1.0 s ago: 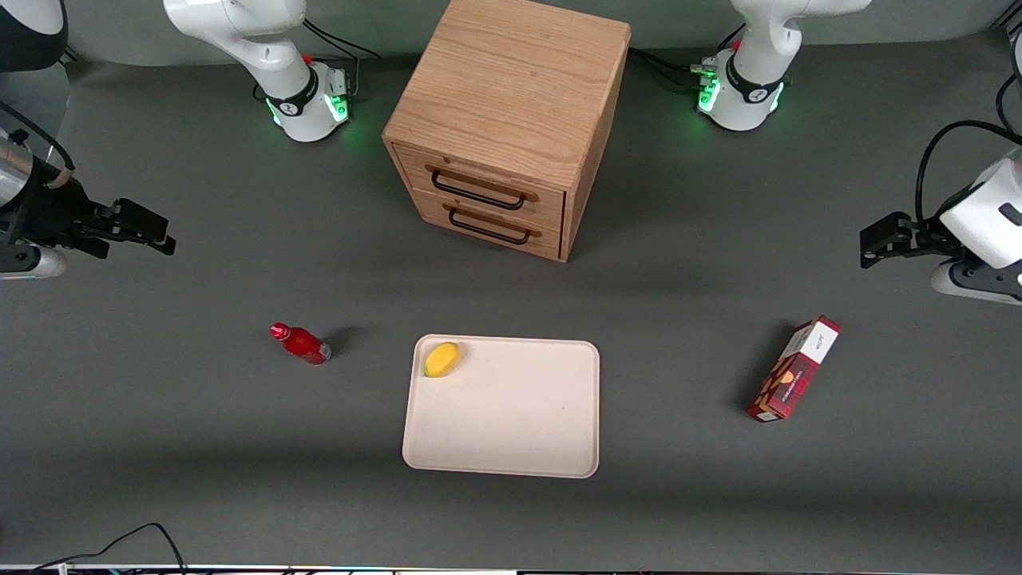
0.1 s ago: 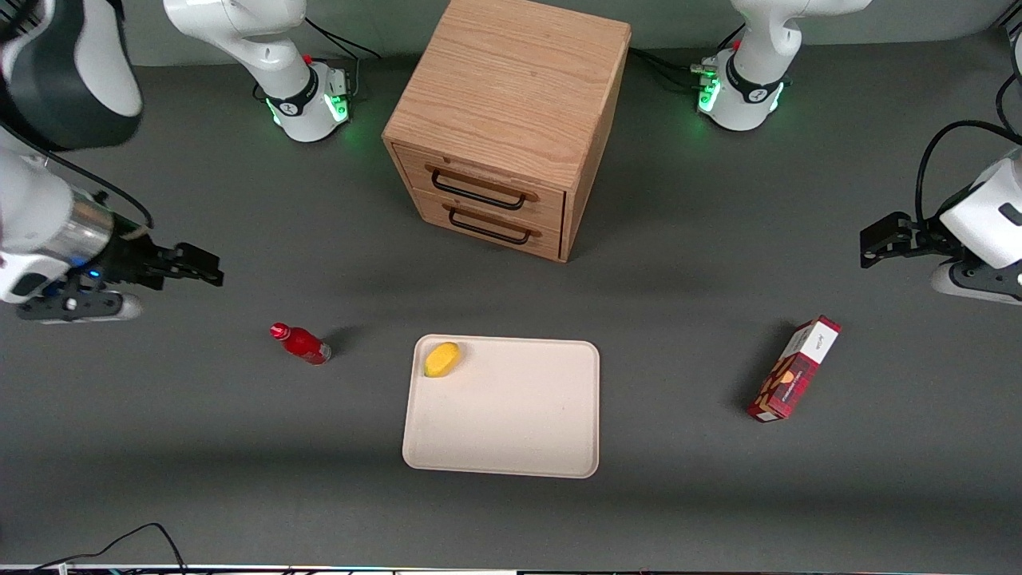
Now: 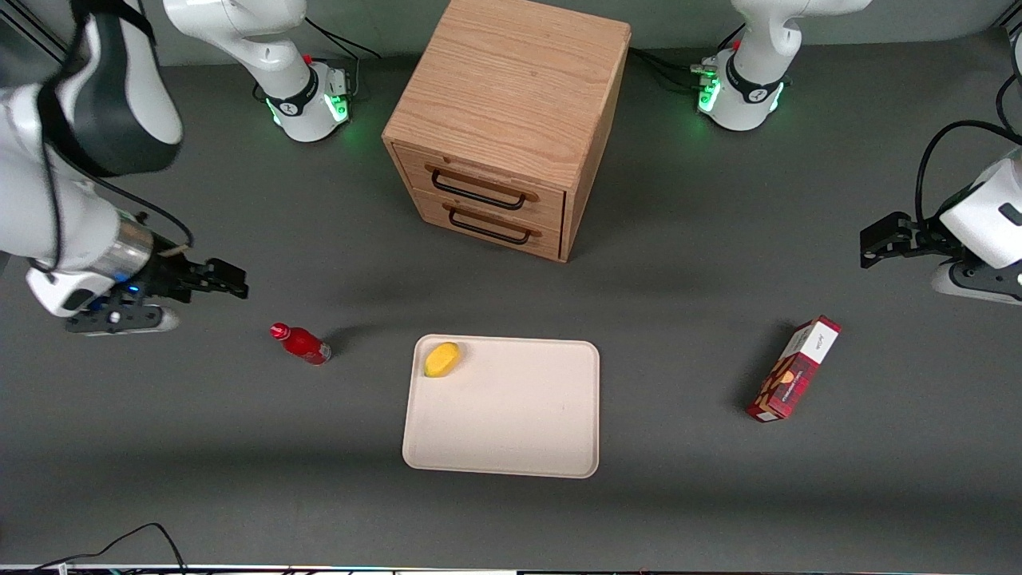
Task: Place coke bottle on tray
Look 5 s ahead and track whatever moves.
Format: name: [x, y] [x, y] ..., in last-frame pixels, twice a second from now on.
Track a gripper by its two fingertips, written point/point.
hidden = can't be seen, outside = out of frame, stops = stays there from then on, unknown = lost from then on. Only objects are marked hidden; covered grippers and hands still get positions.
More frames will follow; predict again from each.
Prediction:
red coke bottle: [302, 343] [302, 343] [302, 343] [302, 343] [302, 343] [295, 338] [255, 306] [199, 260] [238, 283] [348, 338] [409, 387]
gripper: [189, 296]/[242, 292] [236, 316]/[285, 310] [253, 333]/[298, 328] [261, 335]/[301, 330] [273, 334]/[294, 331] [273, 332]/[289, 330] [225, 298]/[243, 296] [152, 238]/[174, 236] [197, 267]/[218, 263] [320, 326]/[340, 321] [390, 378]/[407, 373]

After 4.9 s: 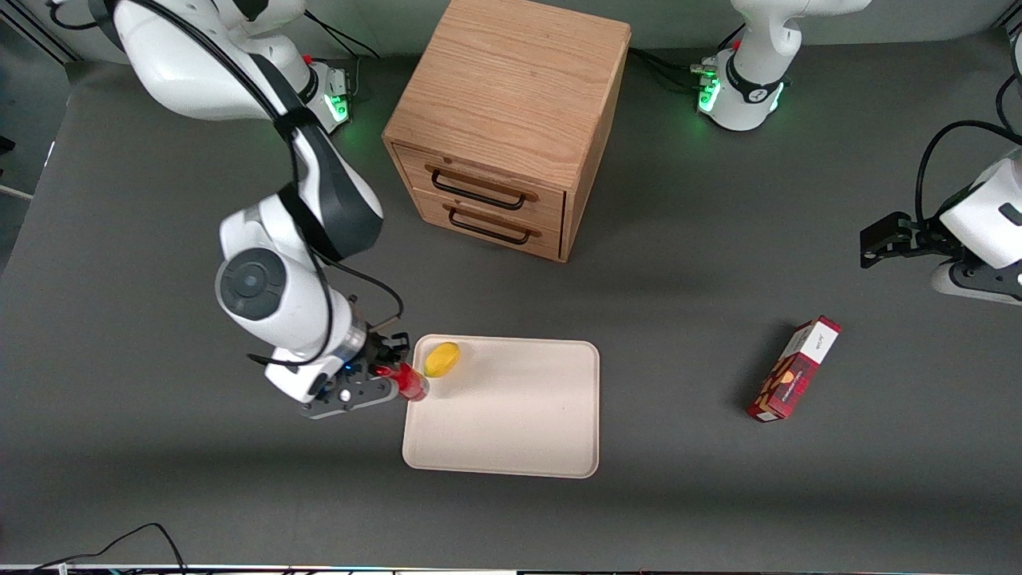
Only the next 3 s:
red coke bottle: [406, 380] [419, 408] [424, 419] [428, 426] stops
gripper: [379, 370]/[396, 366] [393, 396]/[409, 392] [400, 409]/[416, 405] [389, 411]/[431, 400] [365, 401]/[417, 390] [268, 329]/[323, 323] [164, 247]/[223, 250]

